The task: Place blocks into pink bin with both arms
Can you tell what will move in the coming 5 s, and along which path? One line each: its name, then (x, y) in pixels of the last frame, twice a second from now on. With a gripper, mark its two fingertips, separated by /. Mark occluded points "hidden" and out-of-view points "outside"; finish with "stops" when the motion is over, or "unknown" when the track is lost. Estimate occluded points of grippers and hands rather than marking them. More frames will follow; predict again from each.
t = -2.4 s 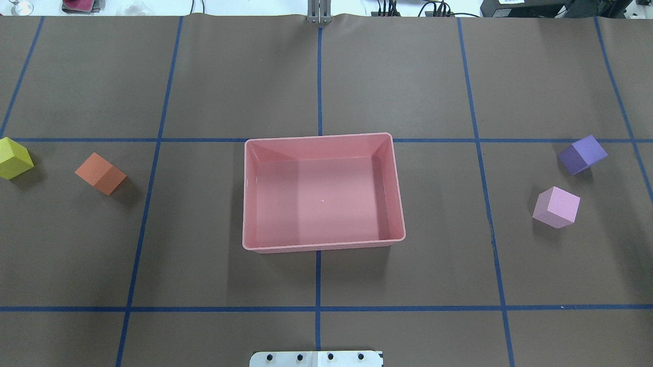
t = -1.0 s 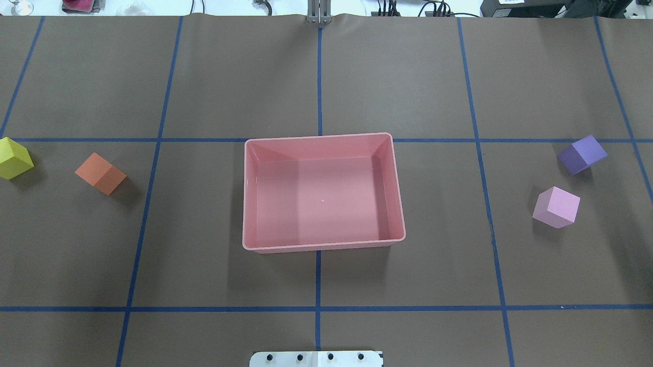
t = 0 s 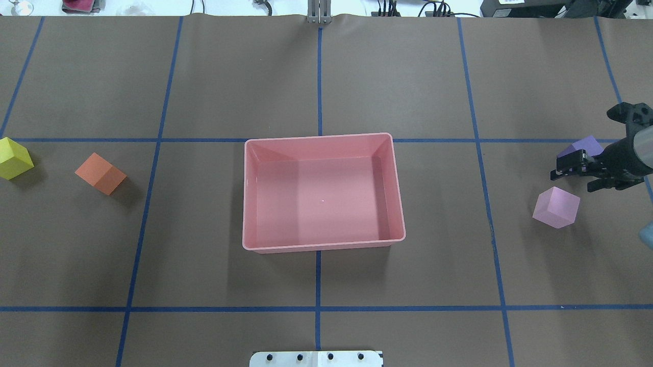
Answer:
pink block: (556, 207) (556, 207) (554, 206) (526, 184) (467, 142) (399, 152) (352, 198) (352, 211) (351, 224) stops
orange block: (101, 173) (101, 173) (101, 173) (101, 173) (101, 173) (101, 173) (101, 173) (101, 173) (101, 173) (116, 164) (133, 152)
robot's left gripper: outside outside outside outside/(27, 163) (55, 159)/(93, 160) (80, 155)/(112, 167) (81, 155)/(110, 171) (82, 156)/(111, 172) (86, 161)/(114, 177) (90, 167)/(117, 182) (105, 169)/(127, 175)
robot's right gripper: (554, 176)/(589, 187) (549, 195)/(584, 206) (541, 202)/(576, 213) (526, 190)/(549, 198) (457, 133)/(482, 144) (383, 141)/(407, 153) (341, 191)/(365, 203) (340, 202)/(363, 213) (337, 192)/(374, 209) (412, 136)/(451, 156) (525, 133)/(567, 142)

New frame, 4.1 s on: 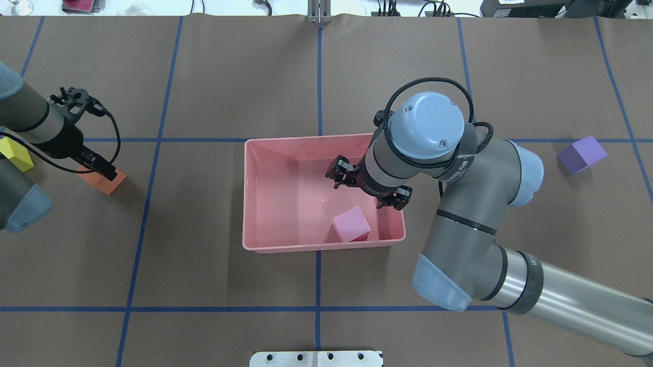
orange block: (101, 173) (118, 162) (135, 151) (161, 143) (225, 150) (275, 161) (282, 183) (296, 195) (304, 200) (297, 204) (296, 205)
purple block: (583, 155) (583, 155) (583, 155) (583, 155) (583, 155) (582, 155) (580, 156) (557, 142) (493, 128) (399, 132) (364, 151)
robot's left gripper: (86, 161)/(114, 177) (90, 168)/(117, 183) (108, 167)/(130, 172) (156, 135)/(184, 131) (235, 138)/(263, 132) (265, 159)/(292, 156) (273, 182)/(299, 180) (274, 193)/(303, 191) (233, 184)/(275, 180) (116, 162)/(158, 165) (3, 134)/(40, 146)
robot's right gripper: (340, 186)/(379, 204) (429, 131)/(468, 150) (534, 135)/(577, 142) (578, 144)/(619, 138) (585, 154)/(621, 143) (576, 157)/(609, 147) (571, 160)/(601, 151) (563, 154)/(582, 148) (483, 121)/(505, 124) (379, 126)/(402, 134) (335, 157)/(360, 164)

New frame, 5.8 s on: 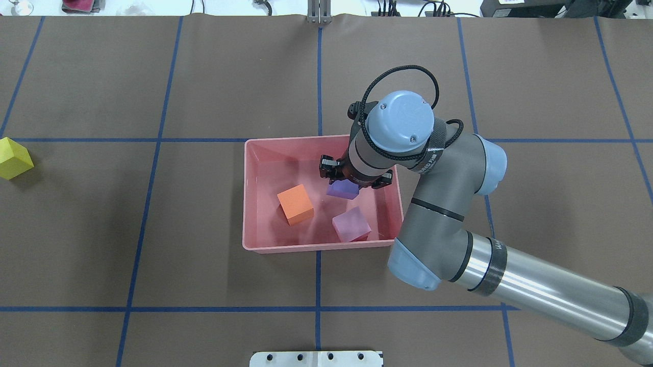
yellow block: (11, 158) (11, 158) (11, 158) (11, 158) (11, 158) (12, 159) (15, 159) (44, 145) (139, 144) (247, 164) (268, 196)
robot's left gripper: outside outside outside outside/(5, 156) outside/(11, 161) outside/(14, 166) (3, 151)/(17, 167) (29, 138)/(44, 148) (130, 135)/(149, 137) (239, 162)/(262, 159) (261, 197)/(285, 194)
robot's right gripper: (333, 181)/(357, 186) (326, 180)/(364, 187) (333, 160)/(372, 169) (354, 145)/(393, 155) (365, 135)/(405, 147) (388, 131)/(428, 142) (441, 127)/(481, 135) (494, 124)/(534, 127) (538, 131)/(578, 131) (545, 133)/(585, 131) (544, 131)/(584, 130)

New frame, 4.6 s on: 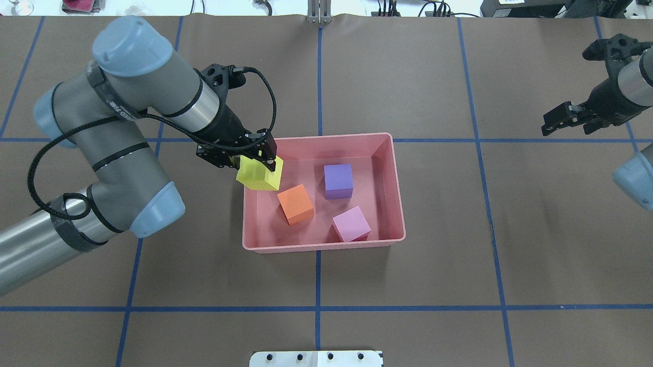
yellow block: (259, 172) (271, 205) (264, 215) (263, 224) (265, 230) stops
robot's left gripper: (249, 171)/(273, 168) (263, 205)/(287, 201) (253, 215)/(278, 212) (245, 216)/(284, 211) (235, 201)/(278, 194) (142, 156)/(184, 156) outside/(26, 152) outside outside outside outside
robot's right gripper: (545, 132)/(584, 130) (544, 131)/(583, 130) (544, 131)/(584, 130) (544, 132)/(583, 130) (547, 130)/(587, 129) (586, 115)/(625, 114) (644, 116)/outside outside outside outside (652, 128)/outside

